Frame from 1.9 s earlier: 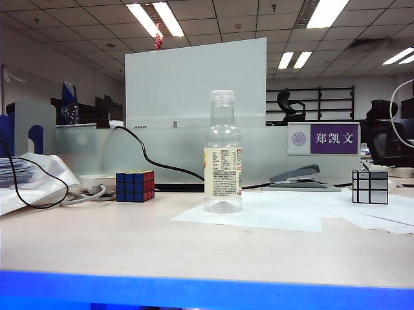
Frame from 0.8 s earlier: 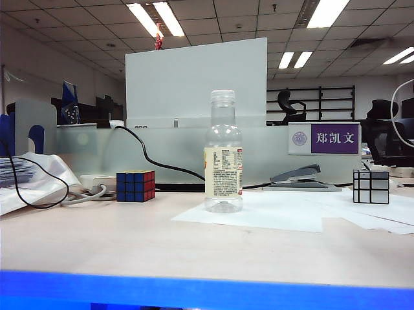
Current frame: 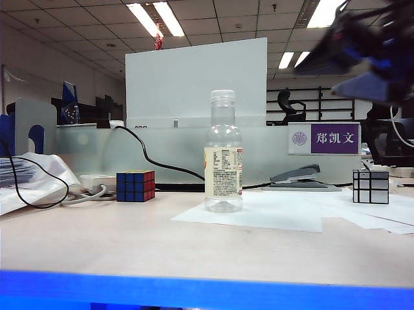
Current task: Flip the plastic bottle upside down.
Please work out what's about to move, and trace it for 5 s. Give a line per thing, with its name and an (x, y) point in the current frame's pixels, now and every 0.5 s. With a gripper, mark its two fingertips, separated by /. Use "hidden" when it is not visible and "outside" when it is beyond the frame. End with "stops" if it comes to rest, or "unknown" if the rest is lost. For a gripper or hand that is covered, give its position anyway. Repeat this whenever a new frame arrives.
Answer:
clear plastic bottle: (223, 155) (223, 155) (223, 155) (223, 155) (216, 155) (215, 155) (217, 153) (217, 149) (206, 87) hidden hidden
robot's right gripper: (296, 68)/(335, 89) (248, 114)/(283, 130) (222, 135)/(257, 147) (220, 142)/(256, 151) (200, 153)/(236, 161) (198, 178)/(234, 183) (196, 168)/(231, 172) (206, 167)/(221, 170) (186, 101)/(197, 113) outside outside

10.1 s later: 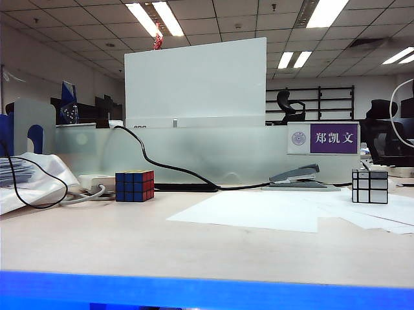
clear plastic bottle: hidden hidden (135, 84) (126, 119) (117, 136) (116, 139) (116, 141) (122, 142) (128, 142) (123, 142) (139, 141)
robot's left gripper: outside outside (106, 45)/(124, 26) (111, 86)/(129, 74) (103, 105)/(121, 94) (101, 106)/(118, 96) (103, 111)/(121, 100) (110, 109)/(128, 100) (116, 111)/(134, 102) (109, 110)/(129, 98) (125, 106)/(148, 90)

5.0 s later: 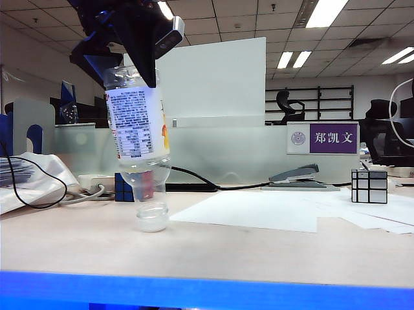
clear plastic bottle: (139, 141) (140, 141) (140, 141) (140, 141) (148, 141) (152, 142) (166, 143) (162, 143) (158, 143) (161, 143) (162, 143)
robot's left gripper: (125, 106)/(148, 90) (125, 106)/(149, 89) (125, 106)/(148, 89) (125, 106)/(148, 89) (126, 108)/(155, 87) (128, 109)/(159, 86) (131, 110)/(165, 85) (132, 110)/(168, 83) (126, 111)/(161, 85) (122, 78)/(154, 49) outside

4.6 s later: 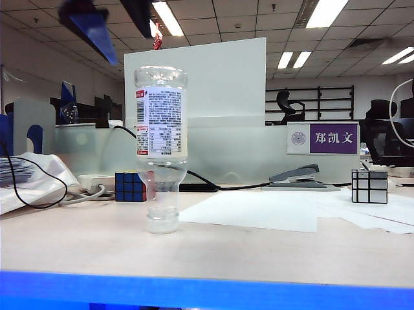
robot's left gripper: (113, 64)/(145, 39) outside outside outside outside outside outside outside outside outside outside

